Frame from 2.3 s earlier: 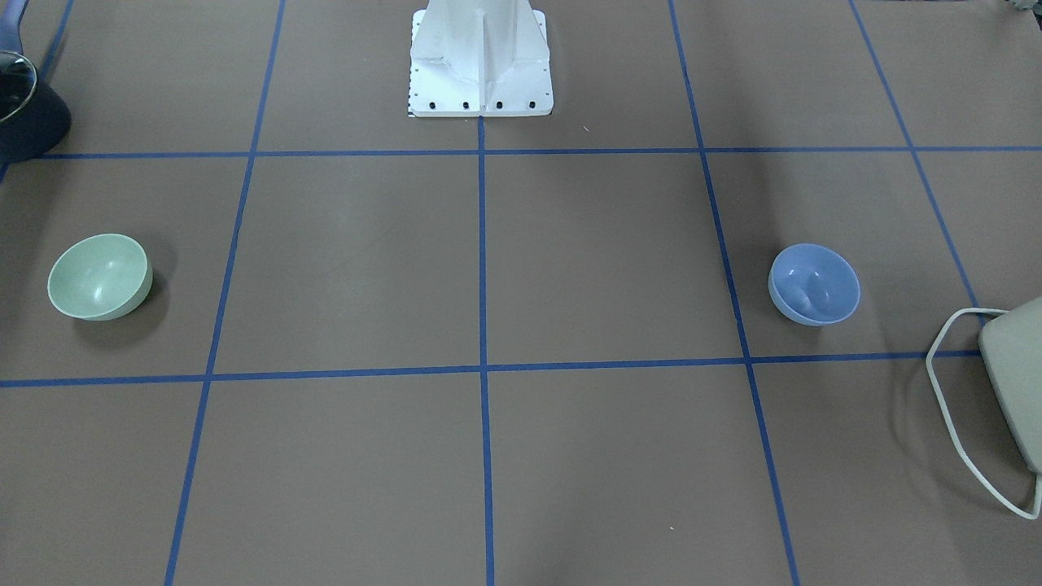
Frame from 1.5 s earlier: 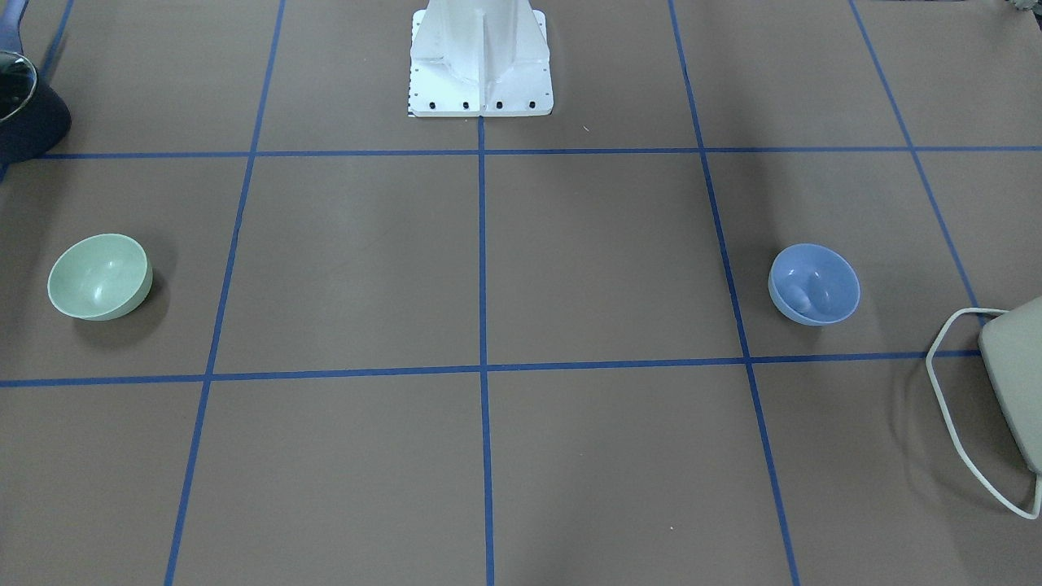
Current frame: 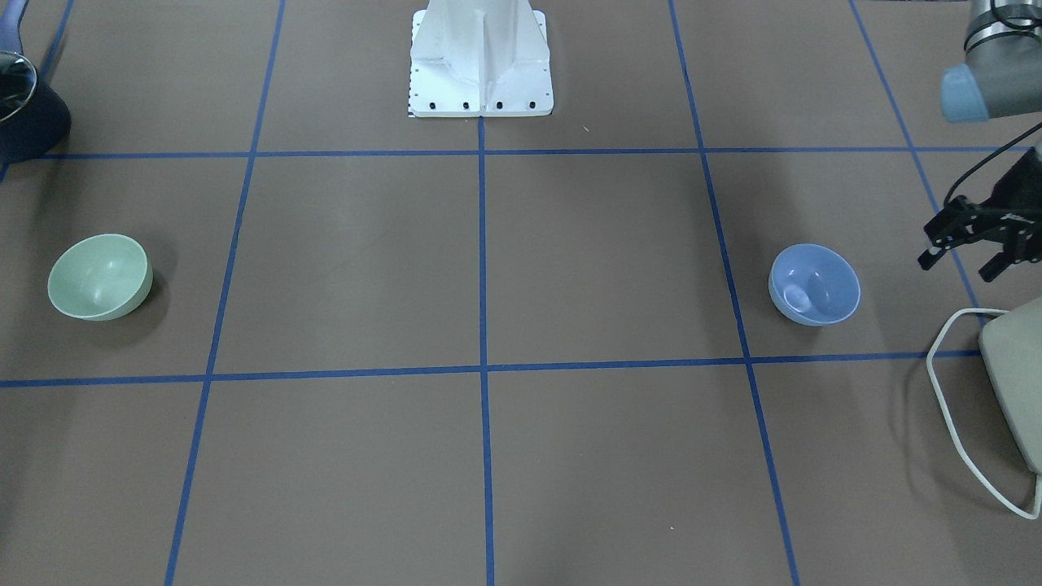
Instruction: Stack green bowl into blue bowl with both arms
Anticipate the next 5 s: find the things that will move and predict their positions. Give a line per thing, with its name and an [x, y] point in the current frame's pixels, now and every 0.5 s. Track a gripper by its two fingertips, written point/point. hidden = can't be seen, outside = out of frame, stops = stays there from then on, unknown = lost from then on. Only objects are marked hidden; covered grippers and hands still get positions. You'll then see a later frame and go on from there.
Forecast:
blue bowl: [814, 285] [814, 285] [809, 286] [778, 286] [676, 270] [539, 246] [515, 245] [491, 243] [472, 243] stops
robot's left gripper: [981, 279]/[924, 267] [892, 294]/[840, 288] [856, 296]/[841, 294] [826, 292]/[824, 292] [724, 292]/[721, 292] [572, 250]/[570, 249] [516, 244]/[514, 243] [517, 250]/[515, 250] [525, 253]/[510, 251] [570, 240]/[512, 233] [755, 245]/[689, 235]

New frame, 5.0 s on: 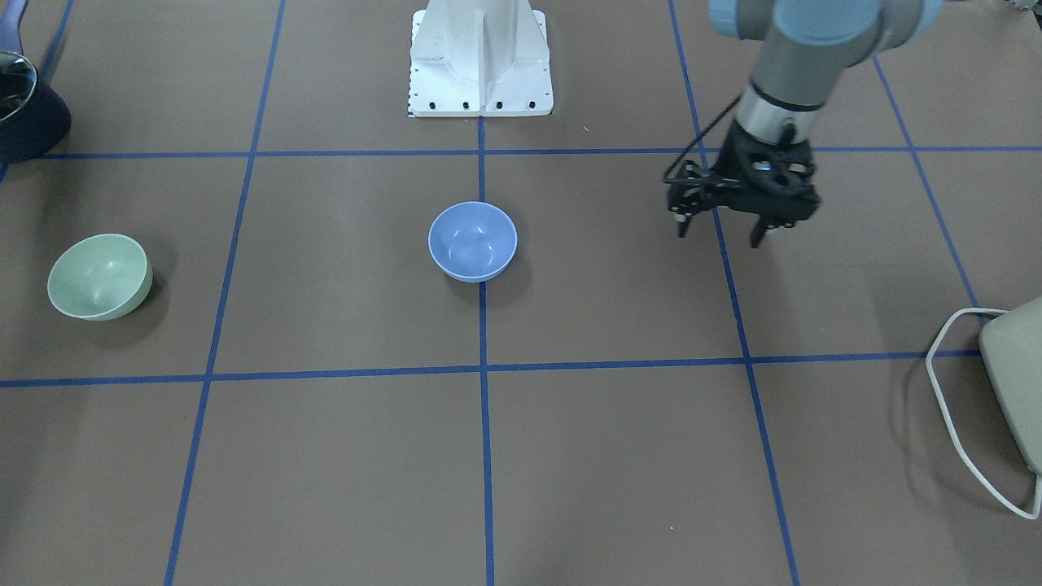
green bowl: [99, 277] [99, 277] [99, 277] [99, 277] [99, 277] [101, 277] [105, 277] [137, 280] [293, 265] [450, 250] [474, 244]
robot's left gripper: [748, 245]/[682, 234] [1036, 238]/[962, 219] outside outside stops
robot's right gripper: outside outside outside [48, 267]/outside [69, 281]/[11, 290] [72, 286]/[49, 290] [66, 288]/[63, 288] [96, 291]/[93, 292] [277, 301]/[274, 301] [418, 259]/[415, 259] [443, 241]/[440, 241]

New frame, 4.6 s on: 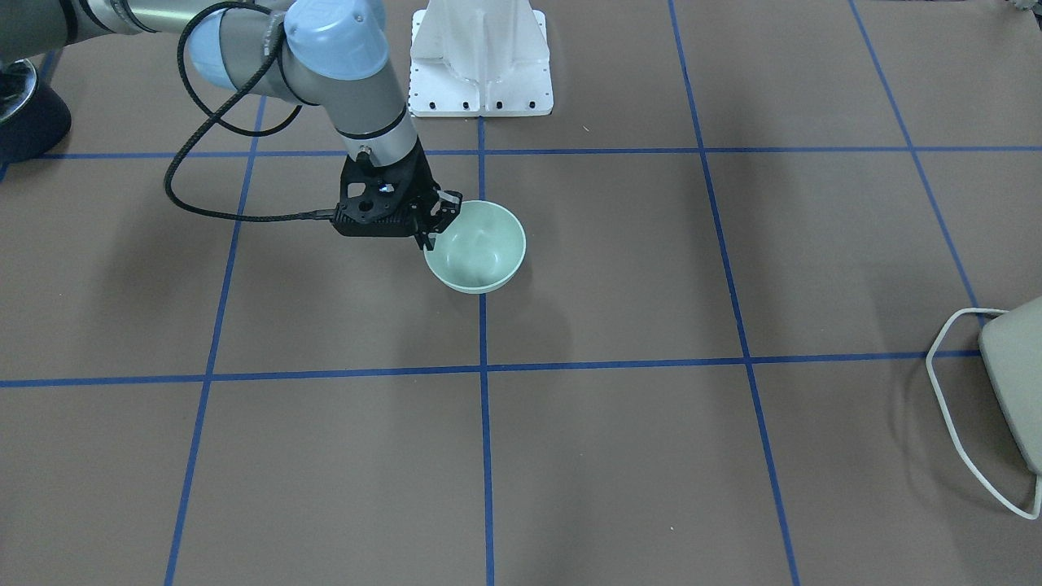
robot's right gripper: [429, 252]/[426, 252] [442, 242]/[439, 242] [433, 242]/[431, 242] [436, 236]/[434, 236] [436, 235]/[433, 235] [435, 236]/[432, 236] [438, 243]/[436, 242] [436, 246]/[431, 246] [447, 244]/[414, 243] [363, 287]/[296, 288] [128, 321]/[47, 330]

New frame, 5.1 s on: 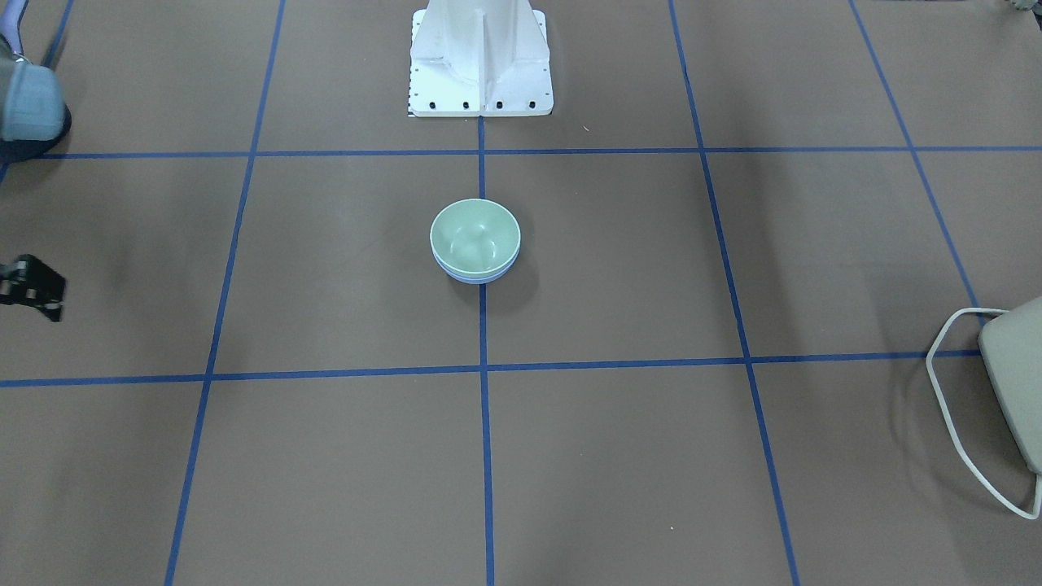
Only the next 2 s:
robot's right gripper: [58, 315]/outside outside outside stops

